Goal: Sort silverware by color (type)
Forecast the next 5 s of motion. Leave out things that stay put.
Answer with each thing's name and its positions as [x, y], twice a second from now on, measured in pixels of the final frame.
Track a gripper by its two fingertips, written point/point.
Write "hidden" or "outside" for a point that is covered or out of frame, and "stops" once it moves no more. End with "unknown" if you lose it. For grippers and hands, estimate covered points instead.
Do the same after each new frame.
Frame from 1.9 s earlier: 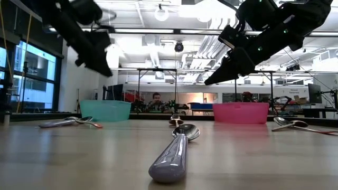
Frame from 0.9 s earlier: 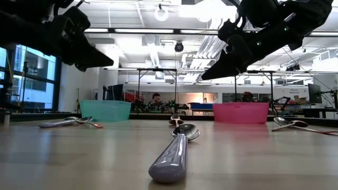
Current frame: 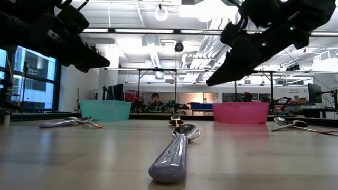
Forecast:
gold spoon: [292, 126] [292, 126] [292, 126] [294, 126] [294, 126] [301, 125] [308, 124] [308, 113] [290, 90] [248, 69] [203, 55]
silver spoon: [304, 128] [304, 128] [304, 128] [304, 128] [304, 128] [309, 127] [314, 127] stops
robot's left gripper: [110, 64]/[110, 64] [109, 67]/[109, 67] [108, 70]/[108, 69] [108, 70]/[107, 70] [108, 71]/[107, 70] [108, 71]/[107, 70] [108, 71]/[107, 70] [107, 72]/[107, 72] [108, 72]/[107, 71] [114, 52]/[113, 50] [124, 34]/[119, 25]
robot's right gripper: [207, 83]/[207, 84] [229, 86]/[229, 86] [280, 116]/[276, 114] [287, 131]/[282, 129] [289, 132]/[280, 128] [287, 132]/[283, 132] [285, 131]/[285, 131] [277, 110]/[277, 110] [270, 79]/[270, 79] [228, 39]/[228, 39] [187, 30]/[187, 30]

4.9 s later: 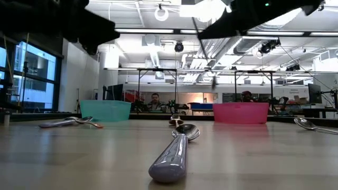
gold spoon: [206, 57] [189, 46] [171, 34] [154, 23] hidden hidden hidden hidden hidden hidden hidden
robot's left gripper: [120, 35]/[116, 27] [145, 32]/[142, 24] [165, 17]/[164, 9] [165, 10]/[165, 9] [125, 22]/[125, 21] outside outside outside outside outside [61, 17]/[61, 17]
robot's right gripper: [197, 36]/[197, 36] [168, 4]/[168, 4] outside outside [160, 22]/[162, 23] [166, 49]/[166, 49] [170, 51]/[170, 51] [173, 46]/[173, 46] [174, 46]/[174, 46] [177, 53]/[177, 53] [186, 62]/[186, 62]

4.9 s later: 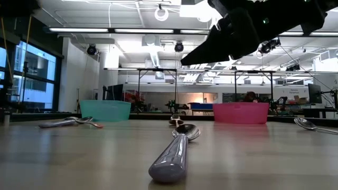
silver spoon: [83, 122] [83, 122] [83, 122] [83, 122] [83, 122] [83, 122] [84, 122] [85, 122] [86, 119] [92, 111] [127, 94]
purple-handled spoon: [65, 123] [65, 123] [65, 123] [65, 123] [65, 123] [65, 123] [65, 123] [65, 123] [62, 123] [57, 123] [57, 123]
robot's left gripper: [37, 15]/[37, 15] [115, 37]/[115, 37] [119, 57]/[119, 57] [104, 69]/[104, 69] [99, 51]/[99, 51] [101, 53]/[101, 53] [102, 59]/[102, 59] [98, 67]/[98, 67] [98, 67]/[98, 67] [97, 66]/[97, 66] [97, 58]/[97, 58]
robot's right gripper: [182, 62]/[182, 62] [223, 80]/[223, 80] [243, 88]/[243, 88] [187, 87]/[188, 87] [126, 89]/[136, 92] [93, 110]/[106, 111] [86, 111]/[99, 112] [87, 126]/[99, 125] [96, 127]/[98, 127] [99, 105]/[101, 105] [142, 89]/[143, 88]

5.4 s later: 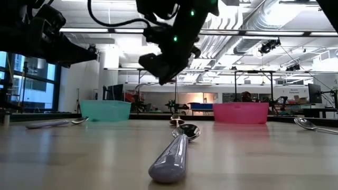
silver spoon: [155, 84] [170, 120] [175, 120] [175, 120] [175, 120] [175, 120] [176, 120] [178, 120] [179, 118] [180, 113] [180, 107]
robot's right gripper: [163, 84]/[164, 84] [202, 74]/[202, 74] [199, 73]/[201, 74] [184, 92]/[185, 91] [183, 109]/[181, 108] [183, 115]/[182, 115] [186, 122]/[184, 121] [191, 125]/[191, 124] [187, 125]/[186, 124] [187, 125]/[187, 125] [187, 117]/[187, 117]

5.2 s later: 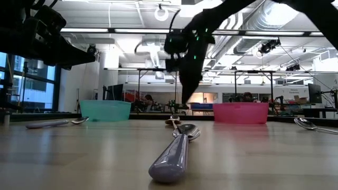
silver spoon: [181, 105] [209, 90] [231, 101] hidden hidden hidden hidden hidden hidden hidden hidden
pink plastic bin: [241, 113] [241, 113] [241, 113] [243, 113] [247, 113] stops
robot's left gripper: [95, 59]/[95, 59] [96, 57]/[96, 57] [96, 55]/[96, 55] [96, 55]/[96, 55] [96, 56]/[96, 56] [96, 56]/[96, 56] [96, 57]/[96, 57] [95, 59]/[95, 59] [94, 63]/[94, 63] [93, 66]/[93, 66] [92, 70]/[92, 70]
robot's right gripper: [184, 103]/[184, 103] [212, 82]/[212, 82] [236, 105]/[236, 105] [246, 113]/[246, 113] [252, 114]/[252, 114] [245, 114]/[245, 114] [238, 100]/[241, 100] [245, 81]/[245, 81] outside outside outside

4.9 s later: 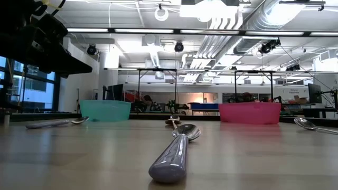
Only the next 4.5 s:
purple-handled spoon: hidden hidden hidden [332, 101] [252, 72] [167, 45] [157, 38] [148, 40] [144, 37] [141, 31]
robot's left gripper: [92, 69]/[92, 69] [92, 70]/[92, 70] [92, 70]/[92, 70] [92, 69]/[92, 69] [92, 69]/[92, 69] [93, 66]/[93, 66] [97, 50]/[96, 48] [105, 31]/[102, 25] [133, 31]/[134, 27] [150, 22]/[151, 18]
robot's right gripper: outside outside outside outside [254, 85]/[253, 86] [165, 53]/[165, 53] [156, 52]/[156, 52] [143, 51]/[143, 51] [141, 47]/[141, 48] [139, 44]/[139, 44]

